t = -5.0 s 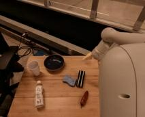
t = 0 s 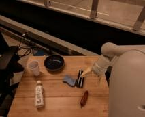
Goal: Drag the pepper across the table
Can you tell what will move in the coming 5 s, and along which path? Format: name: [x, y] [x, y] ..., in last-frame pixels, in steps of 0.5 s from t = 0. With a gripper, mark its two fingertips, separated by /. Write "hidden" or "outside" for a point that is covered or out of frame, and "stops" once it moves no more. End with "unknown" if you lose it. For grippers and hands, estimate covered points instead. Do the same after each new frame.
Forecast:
robot's right gripper: [83, 78]/[98, 85] [82, 79]/[97, 85] [80, 80]/[96, 85] [79, 81]/[95, 86] [78, 82]/[94, 87] [77, 82]/[93, 86] [83, 89]/[99, 94] [82, 91]/[99, 97] [81, 93]/[98, 98] [80, 94]/[96, 99] [80, 94]/[96, 100]

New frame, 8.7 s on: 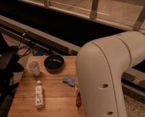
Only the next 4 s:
red chili pepper: [79, 99] [79, 98] [79, 95] [76, 96] [70, 99] [63, 100] [57, 101] [52, 103] [46, 105]
robot's right gripper: [79, 97]/[81, 98] [79, 95]/[81, 96] [79, 93]/[81, 93] [74, 93]/[76, 93] [70, 95]/[72, 96] [61, 97]/[63, 97] [56, 98]/[58, 98] [51, 100]/[53, 100] [41, 104]/[45, 103]

